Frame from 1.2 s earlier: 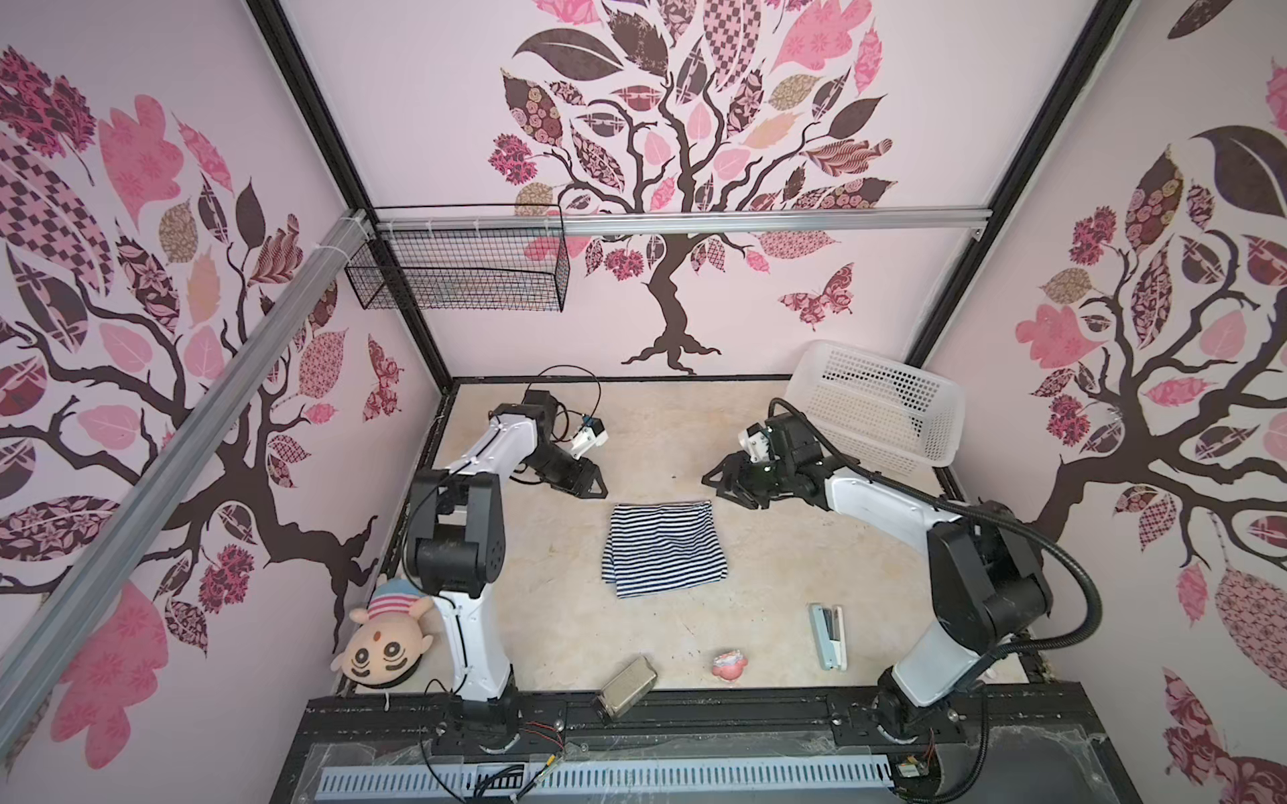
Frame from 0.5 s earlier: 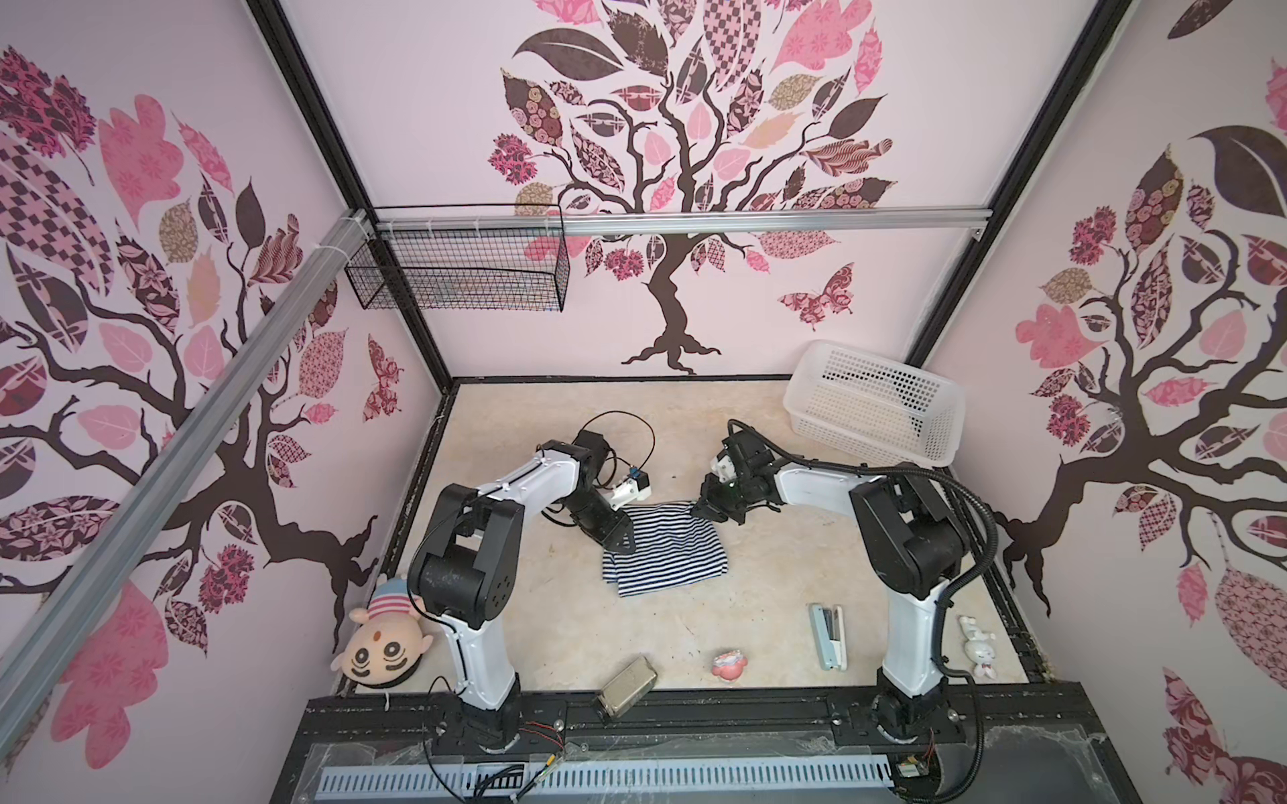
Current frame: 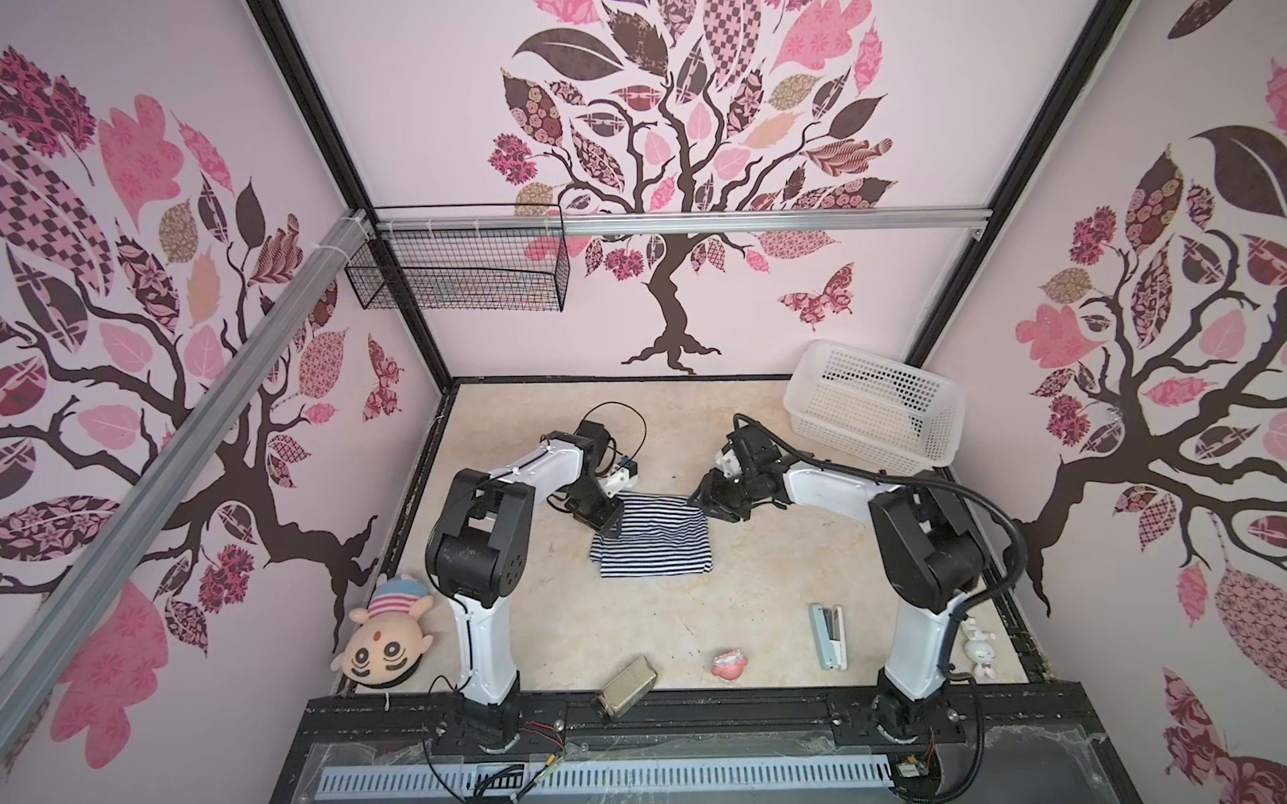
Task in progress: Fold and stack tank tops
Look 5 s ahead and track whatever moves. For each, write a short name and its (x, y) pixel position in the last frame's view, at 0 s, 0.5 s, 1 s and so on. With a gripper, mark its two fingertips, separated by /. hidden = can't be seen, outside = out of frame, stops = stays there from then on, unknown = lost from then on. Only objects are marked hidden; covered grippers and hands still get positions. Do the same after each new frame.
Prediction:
striped folded tank top: (654, 535) (654, 537) (651, 537) (650, 537) (650, 537) (619, 519) (565, 480) (561, 482) (571, 490) stops
robot's left gripper: (603, 527)/(617, 535) (634, 492)/(647, 500) (637, 507)/(651, 513) (630, 494)/(645, 501) (617, 505)/(632, 512) (589, 487)/(605, 493) (527, 460)/(544, 461) (529, 450)/(547, 452) (522, 452)/(545, 454) (524, 476)/(550, 480) (535, 492)/(557, 493)
robot's right gripper: (686, 504)/(701, 512) (690, 538)/(700, 543) (690, 564)/(699, 569) (681, 547)/(697, 555) (677, 541)/(694, 549) (642, 528)/(658, 536) (601, 488)/(614, 496) (596, 489)/(608, 499) (617, 480)/(640, 493) (698, 473)/(733, 479) (772, 495)/(815, 500)

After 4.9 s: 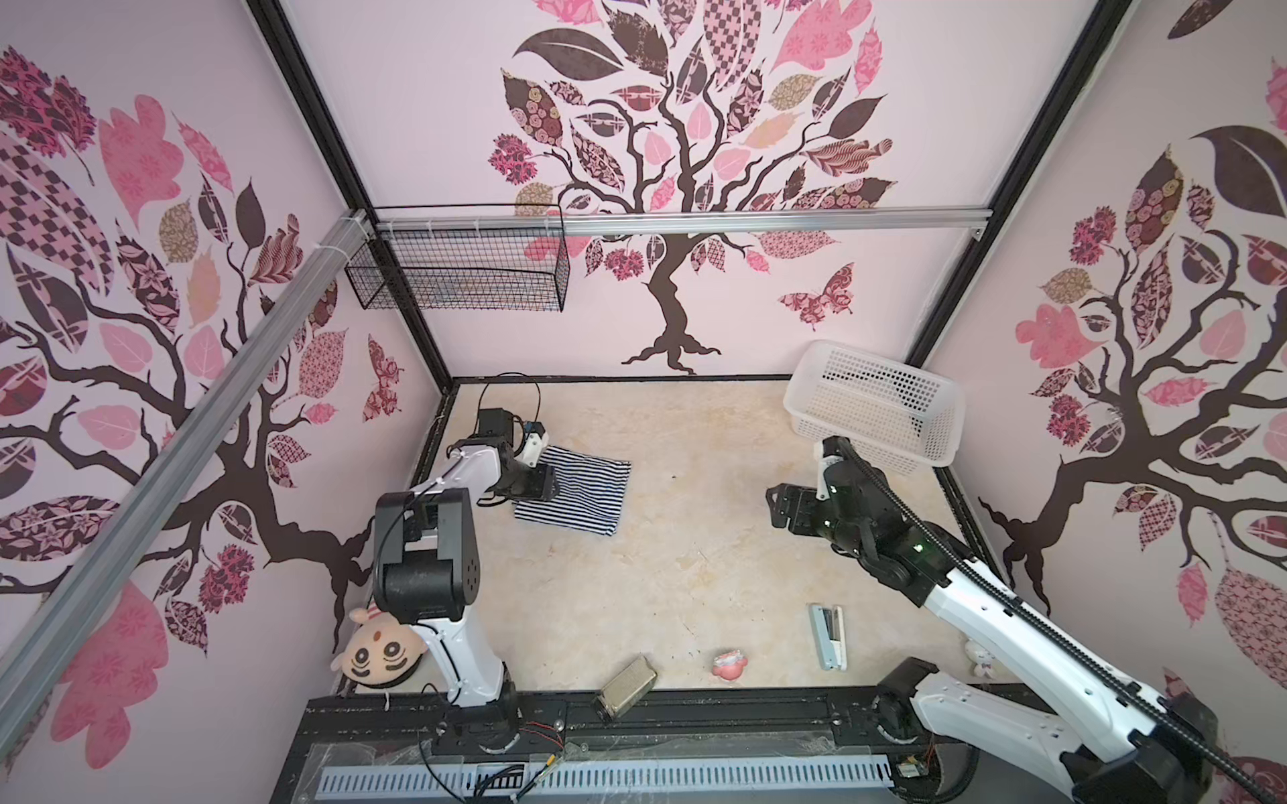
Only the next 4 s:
robot's left gripper: (535, 489)/(558, 490) (536, 506)/(558, 506) (525, 487)/(551, 488) (500, 507)/(549, 507) (501, 493)/(549, 494) (499, 487)/(546, 486) (508, 486)/(553, 487) stops
robot's right gripper: (766, 493)/(809, 498) (778, 505)/(822, 510) (779, 486)/(830, 491) (813, 490)/(864, 496) (808, 485)/(858, 486) (818, 478)/(868, 482) stops

